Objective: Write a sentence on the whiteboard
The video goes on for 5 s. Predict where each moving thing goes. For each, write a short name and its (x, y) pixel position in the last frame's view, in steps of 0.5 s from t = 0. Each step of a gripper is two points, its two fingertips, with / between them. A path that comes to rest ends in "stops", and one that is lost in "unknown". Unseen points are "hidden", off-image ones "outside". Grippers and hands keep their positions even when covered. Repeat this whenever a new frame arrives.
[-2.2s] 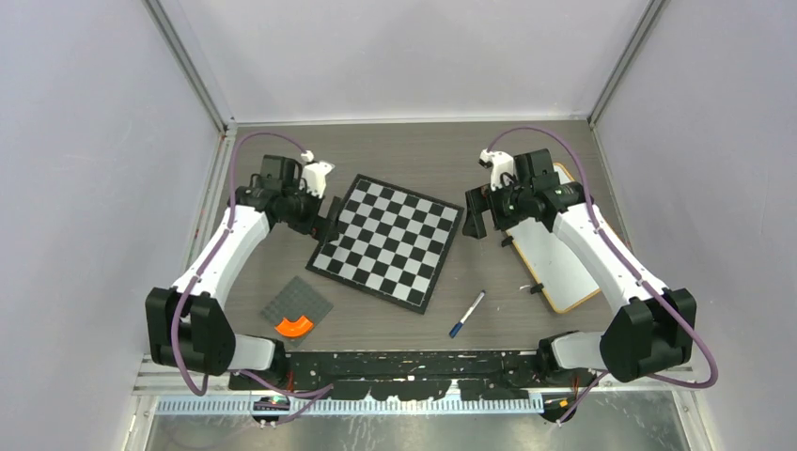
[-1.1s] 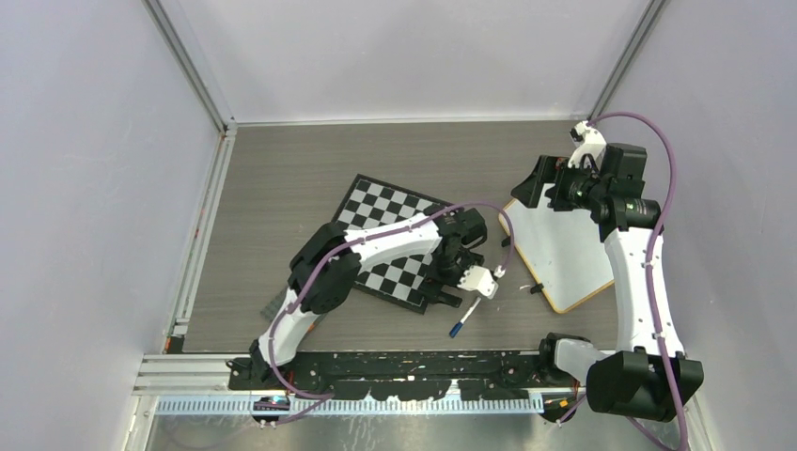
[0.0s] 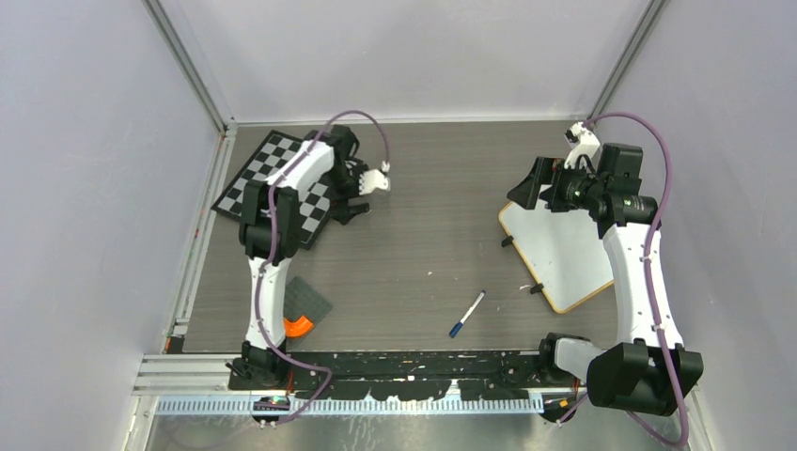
yellow-framed whiteboard: (562, 239) (562, 239) (562, 239) (562, 239) (563, 236) (521, 212) (452, 183) (439, 182) stops
robot's left gripper: (349, 197)/(348, 223) (422, 205)/(436, 229) (486, 226)/(498, 243) (497, 236)/(508, 251) (504, 239)/(508, 243) (465, 227)/(469, 230) (402, 217)/(407, 218) (403, 231)/(425, 234) (412, 232)/(442, 243) (310, 174)/(349, 173) (275, 178)/(314, 169)
robot's right gripper: (510, 194)/(539, 195) (522, 186)/(553, 190) (543, 172)/(574, 183) (545, 172)/(577, 183) (546, 173)/(578, 184) (547, 172)/(578, 186) (540, 177)/(569, 191) (524, 198)/(554, 206) (506, 214)/(534, 217) (467, 228)/(489, 227) (461, 229)/(475, 230)

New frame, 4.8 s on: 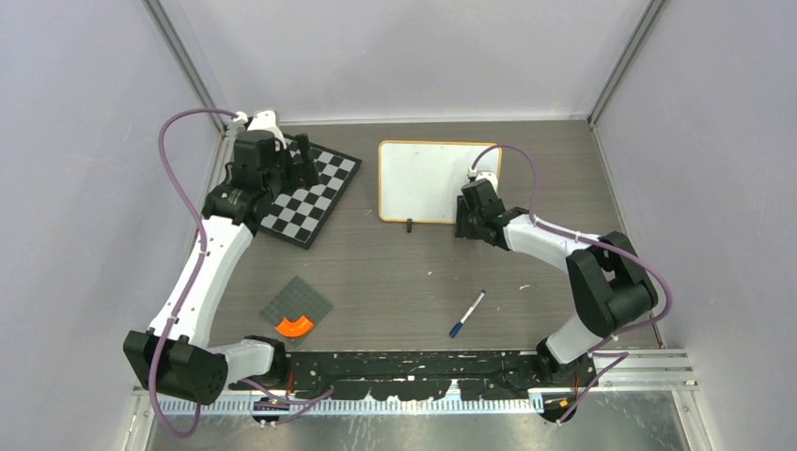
yellow-framed whiteboard: (440, 182) (440, 182) (436, 186) (410, 218) (405, 234) stops
white marker pen: (467, 314) (467, 314) (467, 314) (467, 314) (467, 314) (467, 314) (467, 314) (467, 314) (470, 315) (471, 308) (449, 281)
blue marker cap: (456, 329) (456, 329) (456, 329) (456, 329) (456, 329) (456, 329) (456, 329) (456, 329) (458, 330) (452, 314) (427, 275)
robot's left gripper: (276, 175)/(315, 167) (275, 181)/(314, 171) (272, 180)/(310, 169) (269, 181)/(306, 168) (269, 182)/(306, 168) (284, 168)/(320, 161) (315, 171)/(345, 174) (320, 176)/(347, 181) (321, 177)/(348, 181) (320, 180)/(347, 184) (326, 189)/(347, 202)
robot's right gripper: (460, 228)/(476, 229) (461, 225)/(471, 226) (460, 229)/(465, 229) (446, 257)/(451, 255) (442, 270)/(447, 268) (429, 269)/(452, 253) (474, 312)/(475, 280) (479, 315)/(470, 291) (480, 313)/(475, 299) (486, 310)/(486, 309) (462, 282)/(462, 281)

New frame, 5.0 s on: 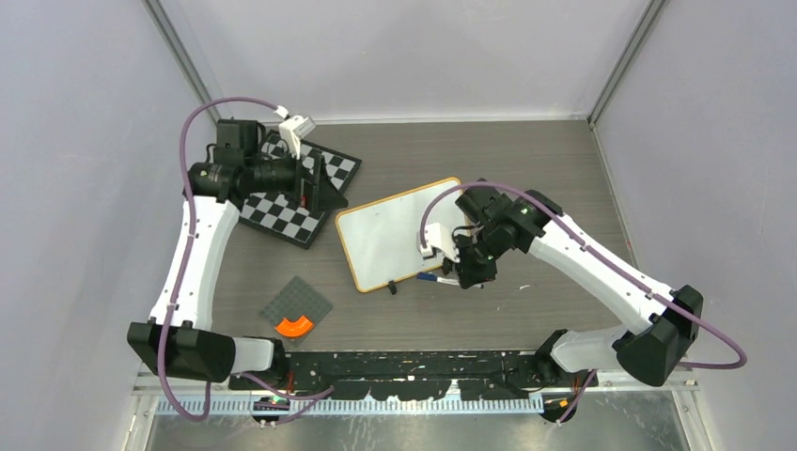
white marker pen: (450, 282) (437, 275) (434, 286) (437, 290) (422, 242) (423, 229) (425, 227) (426, 229) stops
blue marker cap: (427, 277) (420, 254) hidden hidden (390, 247) (394, 237) (397, 237) stops
robot's left gripper: (326, 189)/(348, 201) (377, 231)/(377, 274) (419, 261)/(403, 293) (411, 275)/(409, 279) (389, 256)/(390, 260) (399, 252)/(400, 256) (402, 253)/(403, 256) (404, 254)/(405, 258) (401, 256)/(402, 260) (394, 239)/(397, 257) (403, 240)/(405, 252)
robot's right gripper: (463, 283)/(463, 282) (444, 288)/(444, 287) (440, 295)/(440, 294) (446, 304)/(446, 301) (442, 238)/(451, 231) (423, 232)/(429, 229) (416, 229)/(421, 228) (417, 232)/(418, 231) stops

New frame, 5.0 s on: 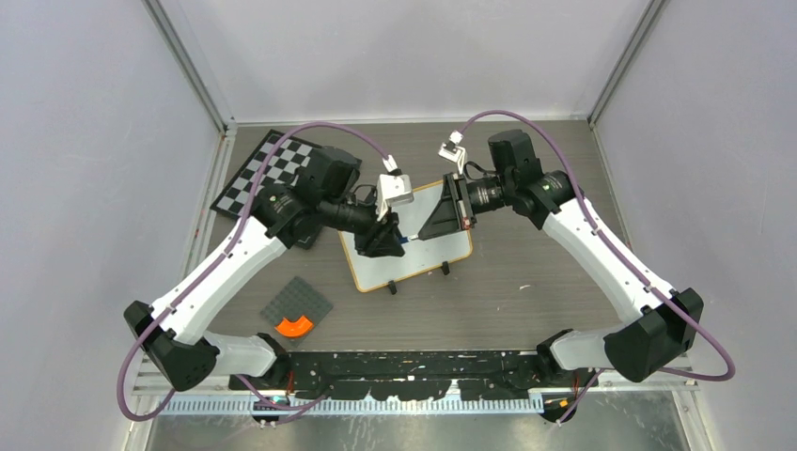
white marker pen: (428, 234) (428, 241) (427, 248) (427, 253) (427, 253) (430, 252) (453, 239) (484, 214) (500, 202) (498, 208) (479, 221)
blue marker cap: (401, 240) (401, 245) (402, 250) (402, 253) (402, 253) (401, 253) hidden (352, 244) hidden hidden hidden
robot's left gripper: (403, 241)/(405, 251) (406, 246)/(406, 251) (405, 252)/(405, 257) (403, 255)/(403, 260) (403, 255)/(403, 260) (403, 255)/(403, 260) (374, 263)/(374, 268) (345, 239)/(347, 243) (305, 239)/(307, 242) (273, 261)/(275, 263) (270, 261)/(274, 265)
robot's right gripper: (420, 236)/(421, 236) (423, 243)/(425, 242) (430, 264)/(432, 262) (428, 267)/(430, 265) (426, 269)/(428, 267) (427, 269)/(428, 268) (455, 256)/(456, 255) (483, 226)/(485, 226) (496, 211)/(499, 211) (490, 216)/(493, 217) (475, 233)/(478, 232)

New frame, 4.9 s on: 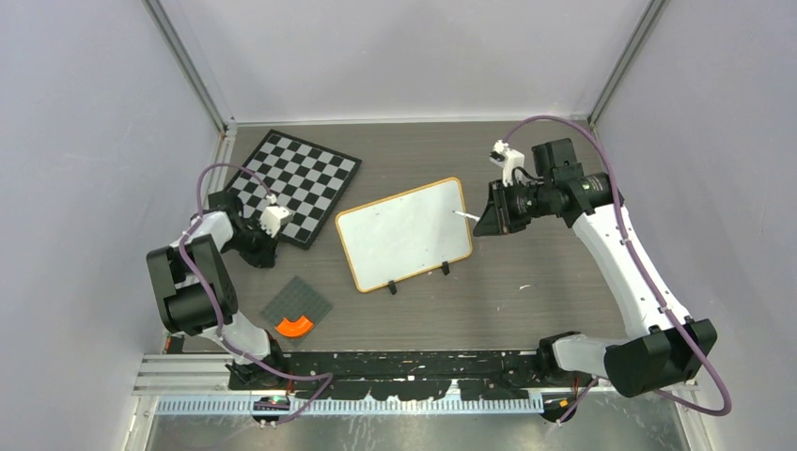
white marker pen: (481, 219) (473, 227) (444, 231) (428, 229) (426, 232) (417, 238) (413, 242) (415, 244) (416, 245) (421, 238) (423, 233)
robot's left gripper: (270, 261)/(273, 264) (272, 262)/(280, 272) (292, 221)/(306, 234) (337, 215)/(345, 219) (353, 229)/(355, 230) (343, 195)/(356, 216) (384, 234)/(384, 262) (395, 254)/(395, 257) (397, 257)/(396, 260) (384, 242)/(386, 271) (338, 220)/(352, 230)
robot's right gripper: (476, 232)/(479, 231) (470, 240)/(473, 238) (442, 245)/(445, 242) (427, 239)/(430, 236) (426, 243)/(428, 240) (418, 251)/(420, 249) (404, 258)/(406, 256) (402, 266)/(403, 265) (404, 274)/(405, 273) (413, 259)/(416, 258) (427, 242)/(430, 240)

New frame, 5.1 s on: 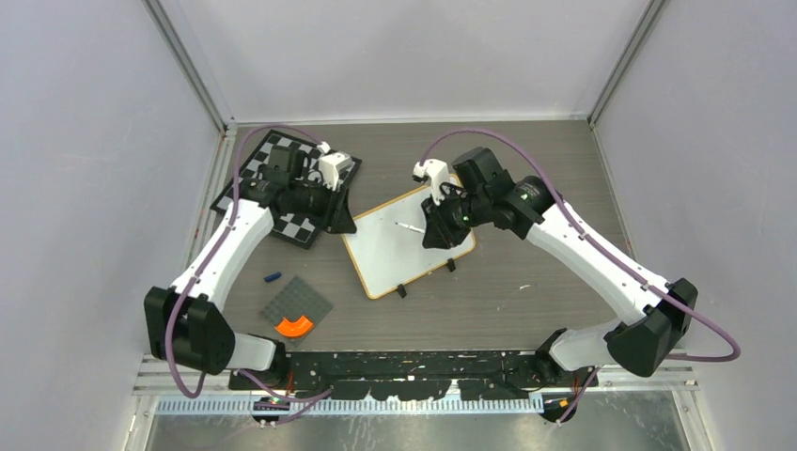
yellow-framed whiteboard: (410, 237) (412, 233) (412, 233) (413, 233) (428, 243) stops
white marker pen: (423, 232) (410, 243) (407, 244) (404, 244) (409, 248) (415, 247) (405, 242) (402, 238) (402, 238) (408, 245) (411, 245)
robot's left gripper: (349, 224)/(356, 228) (361, 225)/(364, 227) (361, 226)/(361, 226) (362, 219)/(362, 220) (376, 226)/(376, 227) (367, 230)/(371, 234) (365, 223)/(368, 226) stops
robot's right gripper: (424, 245)/(427, 241) (412, 253)/(414, 249) (410, 255)/(412, 251) (407, 255)/(410, 251) (412, 257)/(414, 253) (420, 258)/(422, 254) (408, 252)/(410, 248) (404, 249)/(406, 245) (405, 249)/(407, 245) (413, 258)/(416, 254) (412, 251)/(414, 247)

